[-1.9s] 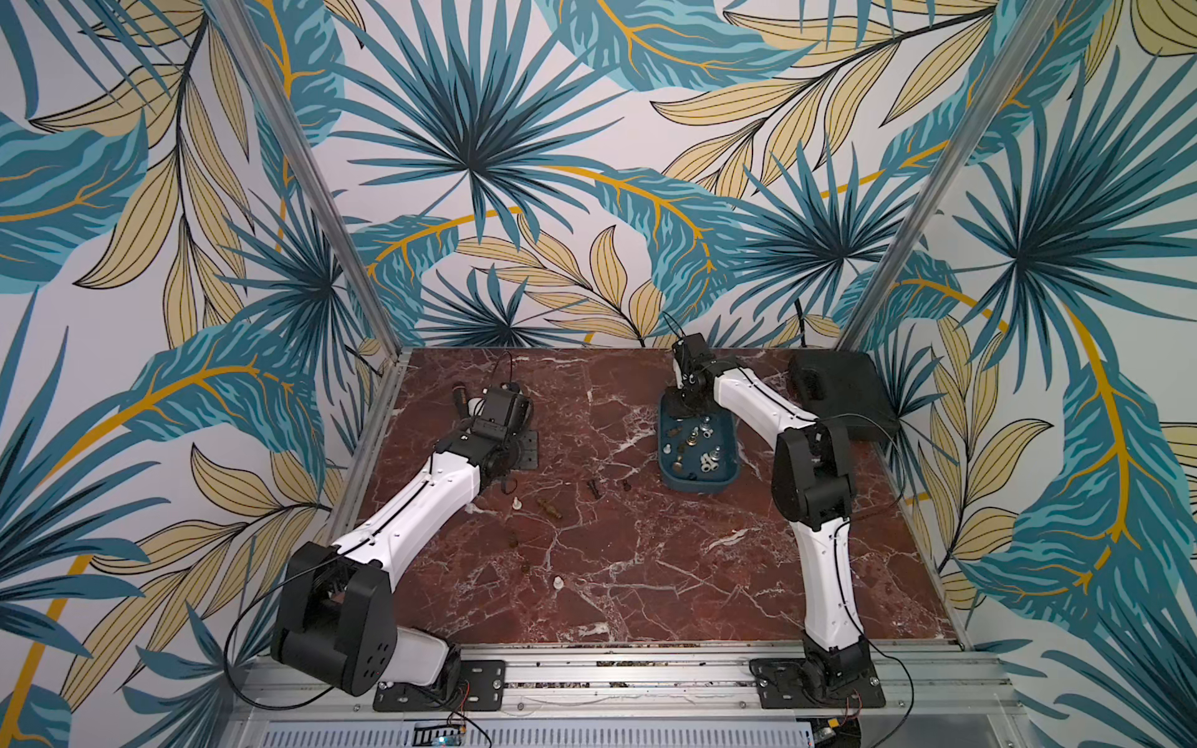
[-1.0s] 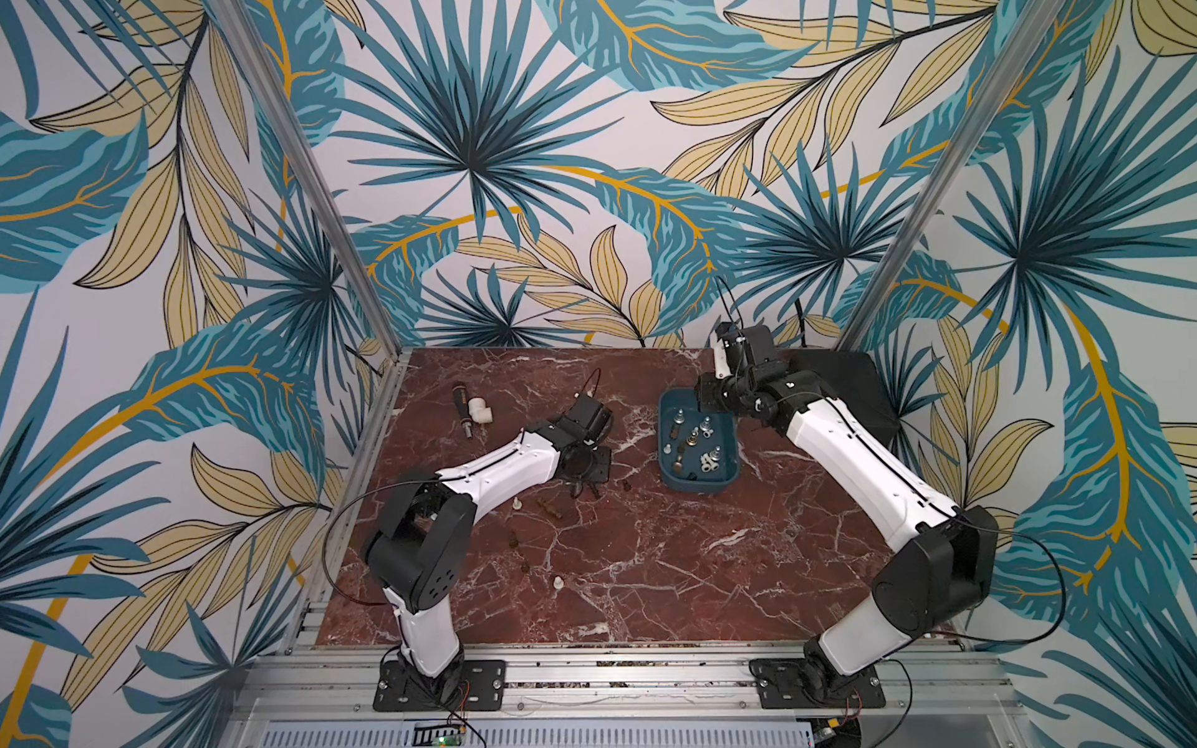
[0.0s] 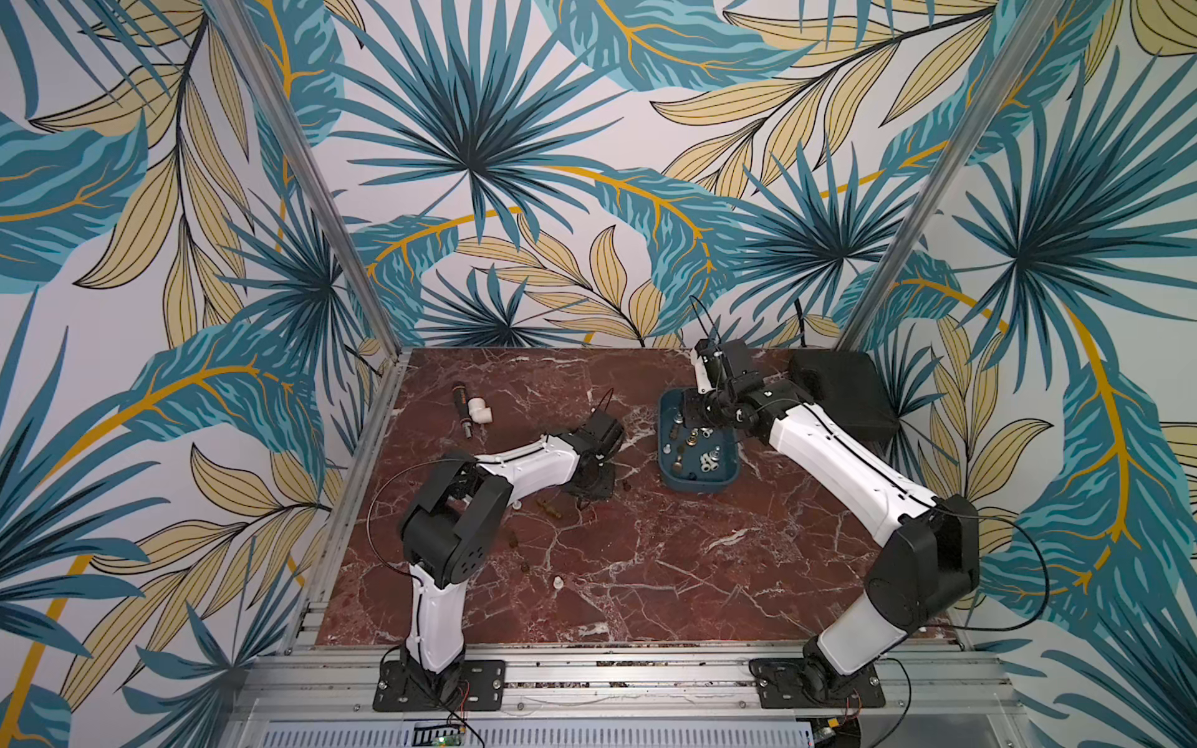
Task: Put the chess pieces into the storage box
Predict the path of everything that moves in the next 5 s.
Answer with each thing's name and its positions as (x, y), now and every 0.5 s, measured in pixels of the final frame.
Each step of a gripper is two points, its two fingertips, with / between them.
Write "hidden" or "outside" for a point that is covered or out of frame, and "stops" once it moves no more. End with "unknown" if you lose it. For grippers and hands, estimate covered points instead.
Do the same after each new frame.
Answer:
left gripper: (589, 486)/(597, 490) (614, 461)/(621, 464) (639, 435)/(646, 439) (658, 440)/(667, 445) (676, 452)/(686, 458) (644, 456)/(657, 462) (580, 455)/(596, 459) (516, 454)/(535, 456) (512, 454)/(531, 456) (509, 454)/(527, 456) (530, 456)/(549, 458)
right gripper: (698, 421)/(714, 419) (713, 422)/(730, 420) (728, 422)/(745, 421) (737, 424)/(754, 422) (744, 426)/(760, 424) (723, 440)/(740, 437) (684, 462)/(701, 458) (645, 484)/(662, 479) (634, 485)/(647, 481) (623, 486)/(632, 482) (650, 467)/(662, 464)

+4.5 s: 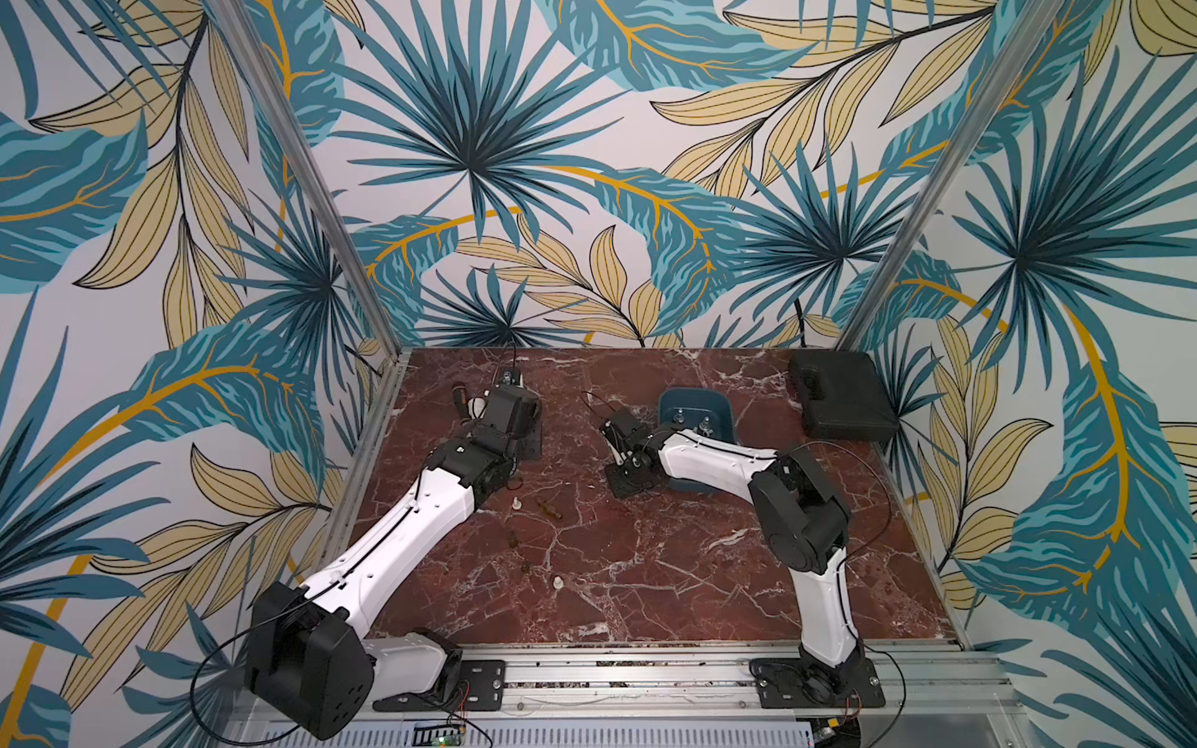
left gripper: (509, 454)/(527, 456) (530, 456)/(549, 458) (552, 457)/(571, 459) (556, 467)/(575, 469) (534, 488)/(553, 490) (515, 505)/(533, 506) (511, 505)/(526, 505) (517, 500)/(525, 500) (585, 447)/(593, 448) (649, 439)/(656, 443) (673, 458)/(681, 462)
right gripper: (623, 486)/(632, 482) (650, 467)/(662, 464) (677, 449)/(693, 445) (697, 436)/(713, 432) (703, 432)/(720, 429) (709, 428)/(726, 426) (709, 428)/(726, 426) (709, 428)/(726, 426) (725, 427)/(742, 425) (739, 436)/(756, 434) (739, 436)/(756, 434)

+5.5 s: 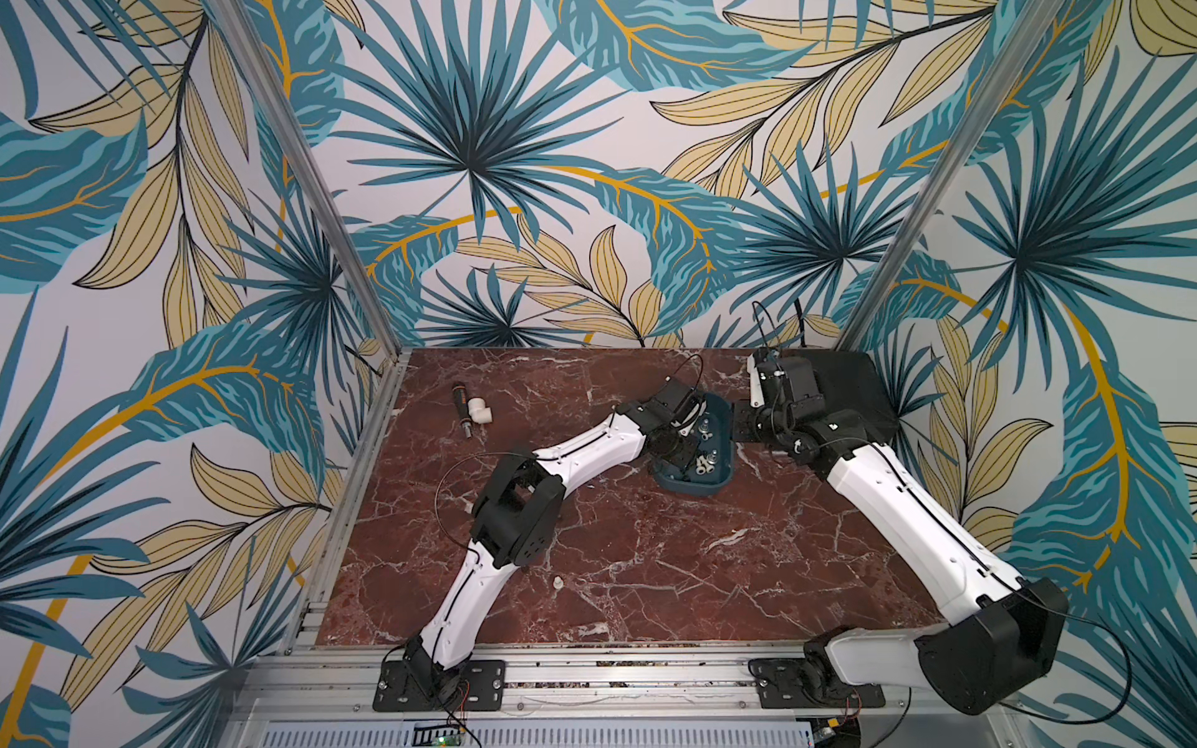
left gripper: (666, 451)/(681, 458) (601, 456)/(617, 461) (536, 461)/(552, 464) (471, 466)/(488, 467) (470, 466)/(487, 468) (470, 467)/(486, 469) (478, 466)/(495, 468) (508, 463)/(525, 465) (524, 463)/(541, 465) (524, 468)/(541, 470) (520, 485)/(537, 487)
right gripper: (746, 438)/(763, 436) (682, 462)/(698, 458) (618, 486)/(633, 479) (554, 511)/(569, 501) (554, 511)/(566, 504) (555, 512)/(563, 506) (603, 482)/(611, 478) (660, 459)/(668, 455) (674, 445)/(686, 441) stops

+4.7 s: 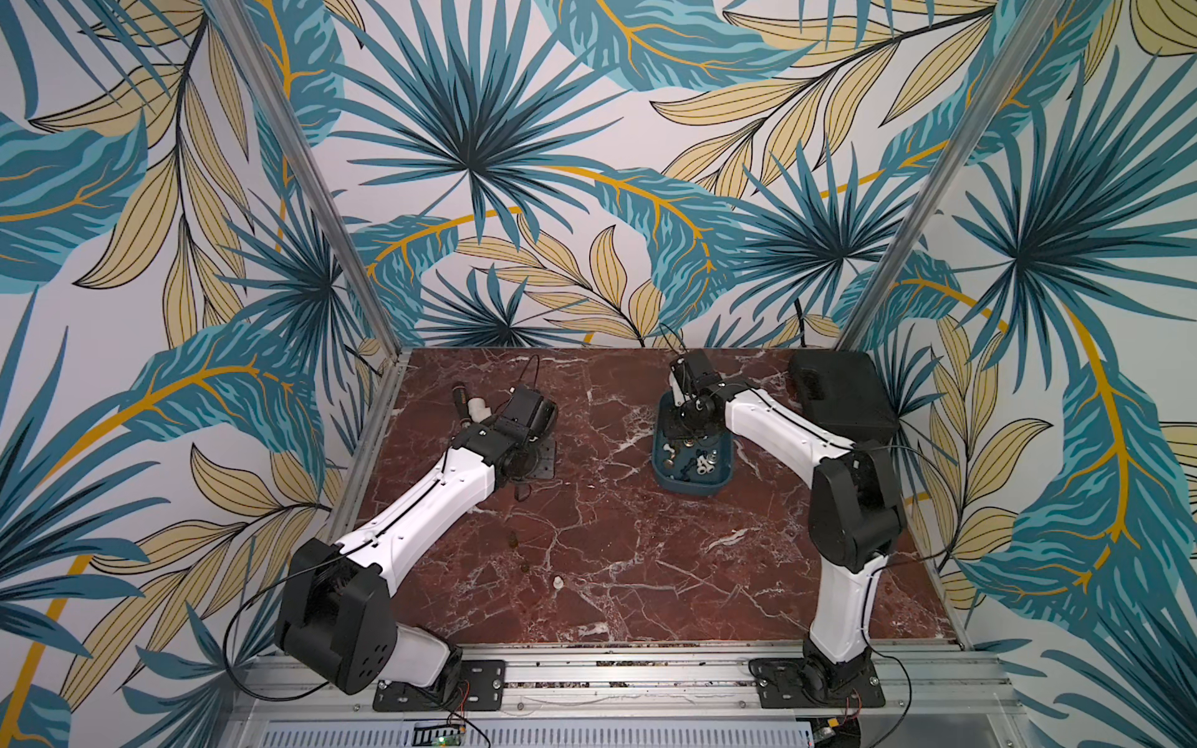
left gripper: (524, 471)/(541, 473) (518, 495)/(535, 496) (512, 518)/(529, 520) (507, 537)/(523, 539) (510, 539)/(519, 540) (531, 500)/(538, 500) (607, 453)/(615, 455) (671, 451)/(679, 455) (674, 452)/(686, 458) (622, 450)/(638, 456) (507, 463)/(524, 465)
right gripper: (675, 434)/(692, 430) (665, 444)/(681, 439) (654, 454)/(671, 449) (645, 462)/(662, 456) (645, 462)/(662, 456) (669, 453)/(686, 450) (718, 450)/(735, 448) (741, 458)/(758, 456) (745, 462)/(762, 460) (714, 487)/(729, 482) (633, 540)/(645, 528)

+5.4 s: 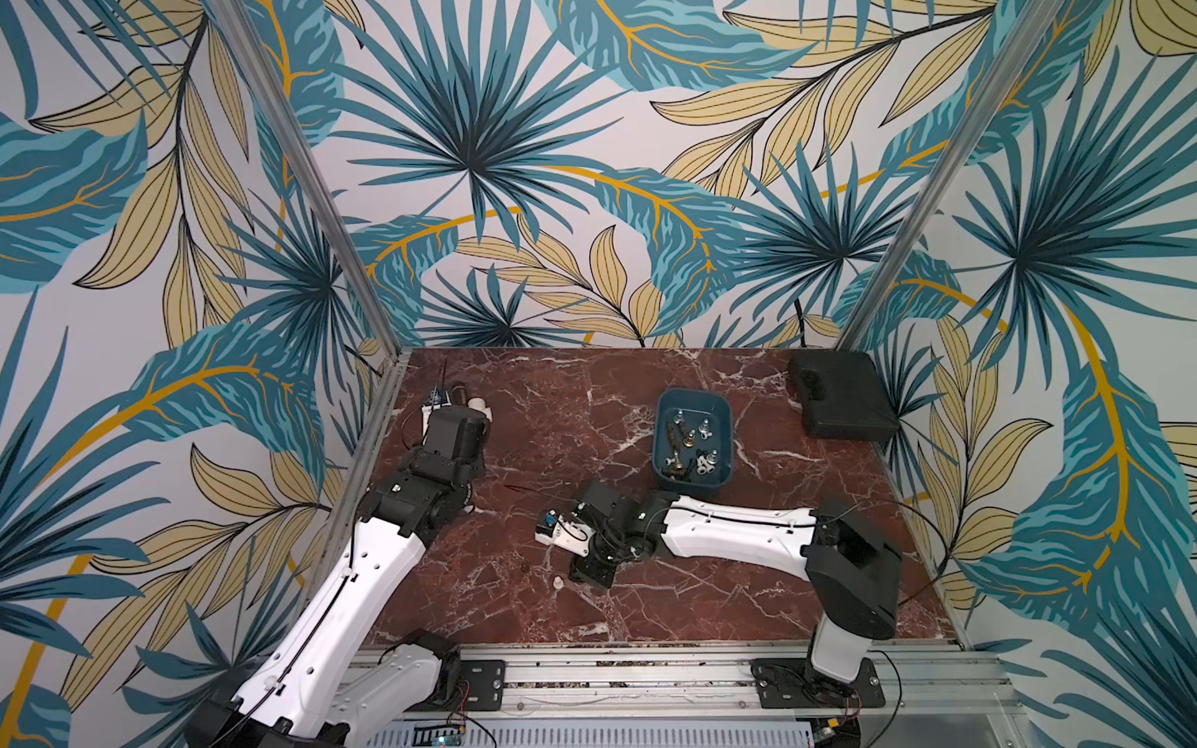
white chess piece: (557, 582) hidden hidden hidden hidden hidden hidden (690, 453) stops
left gripper: (455, 473)/(471, 475) (433, 478)/(450, 480) (428, 479)/(445, 481) (437, 474)/(454, 476) (469, 471)/(486, 473) (505, 469)/(522, 471) (524, 475)/(541, 477) (499, 537)/(516, 539) (507, 555)/(524, 557) (516, 563)/(529, 565) (518, 557)/(526, 559)
right gripper: (582, 576)/(591, 563) (565, 584)/(572, 569) (558, 584)/(564, 575) (586, 551)/(591, 543) (623, 512)/(631, 506) (662, 474)/(671, 470) (681, 451)/(698, 447) (703, 428)/(720, 426) stops

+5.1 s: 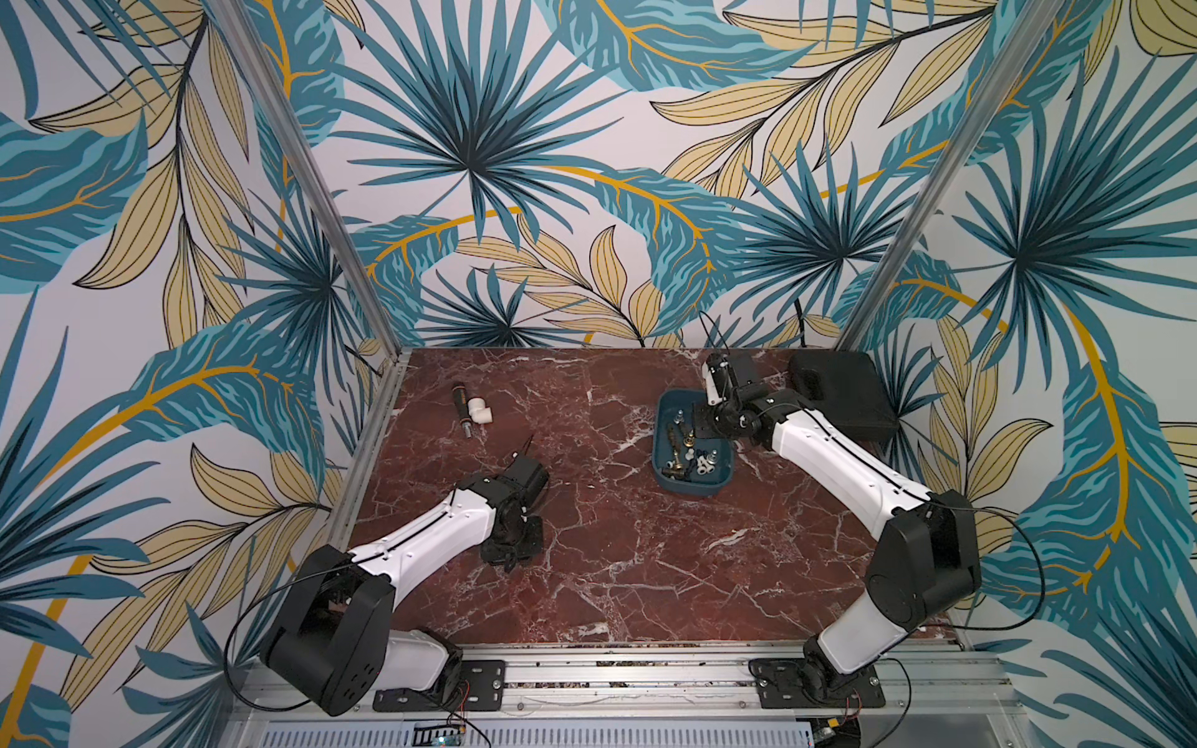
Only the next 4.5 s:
left gripper: (518, 555)/(526, 557) (582, 456)/(589, 458) (655, 438)/(662, 441) (668, 446)/(675, 449) (670, 447)/(682, 453) (624, 449)/(640, 455) (550, 457)/(569, 460) (477, 464)/(499, 465) (456, 464)/(483, 464) (447, 461)/(480, 461)
right gripper: (707, 434)/(724, 432) (718, 434)/(735, 432) (739, 445)/(756, 443) (739, 446)/(756, 445) (742, 449)/(759, 447) (748, 455)/(766, 454) (754, 462)/(774, 462) (760, 470)/(782, 470) stops

